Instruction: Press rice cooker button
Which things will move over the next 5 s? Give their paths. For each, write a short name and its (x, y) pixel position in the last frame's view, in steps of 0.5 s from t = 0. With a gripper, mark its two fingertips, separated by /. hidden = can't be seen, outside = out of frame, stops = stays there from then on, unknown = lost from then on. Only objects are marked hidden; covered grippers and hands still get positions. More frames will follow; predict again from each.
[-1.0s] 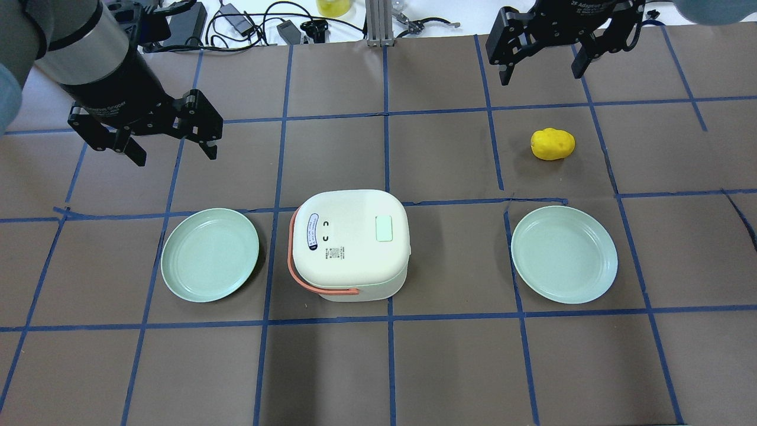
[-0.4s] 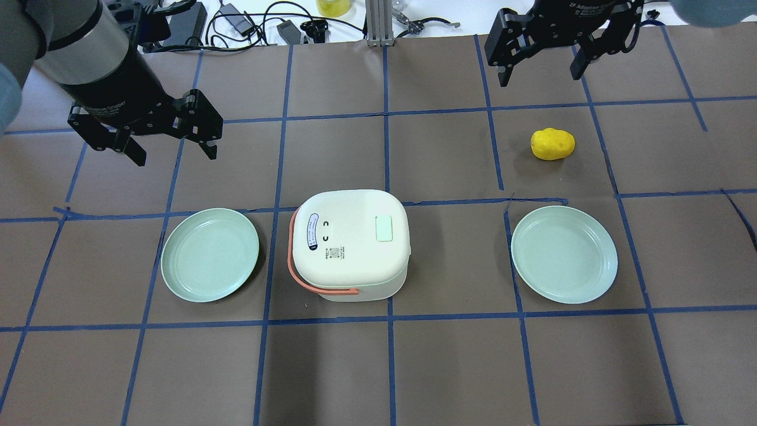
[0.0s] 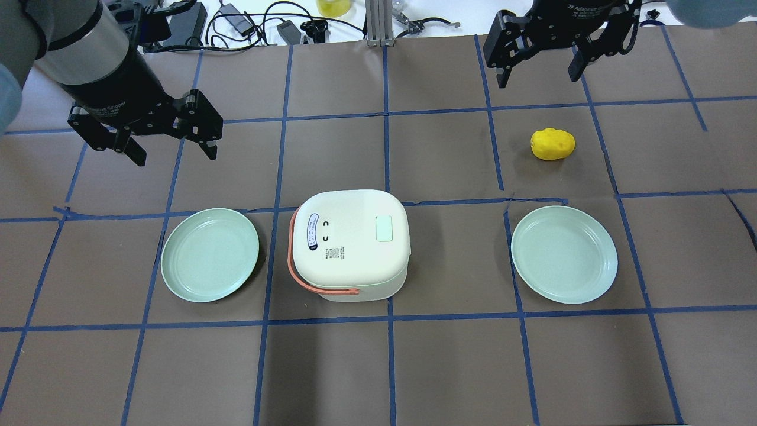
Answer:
robot's right gripper: (504, 82)/(570, 76) (492, 82)/(558, 83) (437, 108)/(494, 112) (405, 174)/(418, 174) (396, 206)/(396, 206) (382, 215)/(383, 215) (386, 227)/(386, 227) stops

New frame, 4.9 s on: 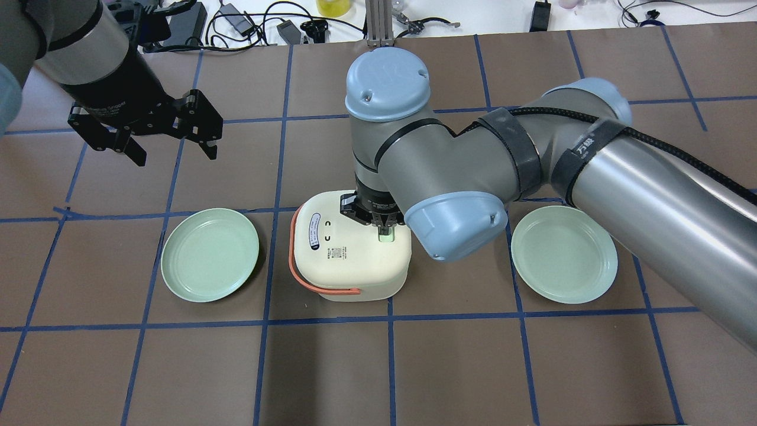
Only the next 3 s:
white rice cooker lid: (352, 238) (341, 229) (329, 221) (299, 216) (285, 214) stops
robot's right gripper: (385, 229)/(386, 229) (385, 216)/(386, 216) (395, 171)/(442, 174) (451, 111)/(515, 113) (492, 68)/(557, 72) (500, 58)/(565, 60) (500, 57)/(565, 59)

